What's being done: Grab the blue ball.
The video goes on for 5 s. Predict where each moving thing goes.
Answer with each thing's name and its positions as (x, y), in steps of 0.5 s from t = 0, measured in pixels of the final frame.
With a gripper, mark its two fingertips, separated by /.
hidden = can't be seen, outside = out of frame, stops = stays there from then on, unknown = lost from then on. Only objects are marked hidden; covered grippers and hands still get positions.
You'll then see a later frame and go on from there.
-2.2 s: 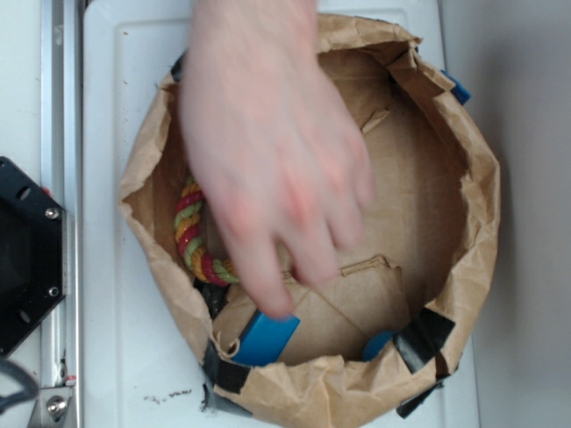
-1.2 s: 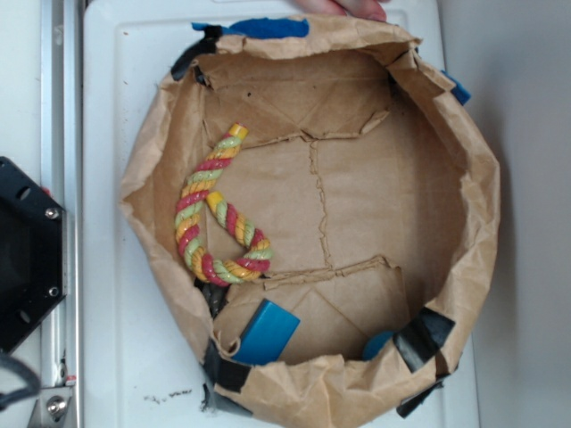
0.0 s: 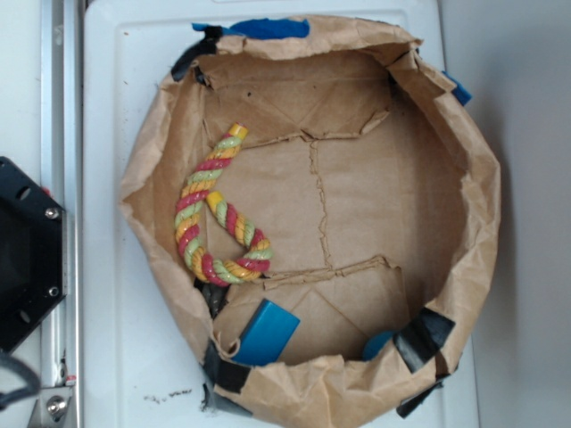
black robot gripper: outside outside outside outside (257, 207)/(285, 103) (245, 230)/(274, 126) (234, 252)/(262, 150) (286, 248)/(315, 146) (301, 262)/(331, 161) (293, 297)/(329, 197) (309, 328)/(350, 227)

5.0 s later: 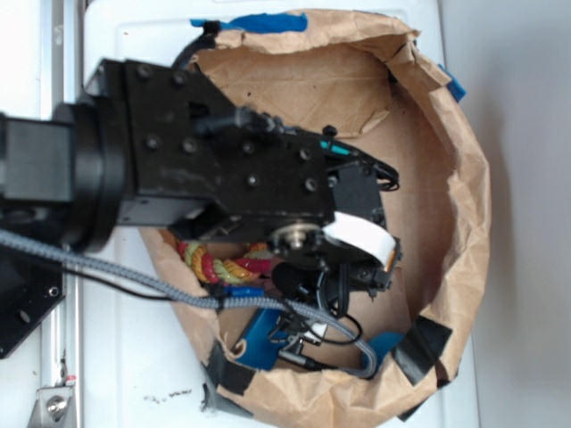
blue ball: (383, 353) (383, 353) (383, 353) (383, 353) (383, 353) (383, 353) (382, 353) (381, 353) (382, 344) (356, 304) (315, 250)
black robot gripper: (309, 328)/(350, 227) (317, 335)/(363, 237) (317, 337)/(376, 241) (320, 354)/(386, 259) (331, 366)/(395, 284) (344, 375)/(404, 309) (353, 372)/(401, 323) (360, 367)/(396, 332) (360, 358)/(394, 322) (334, 321)/(366, 280) (294, 272)/(327, 224)

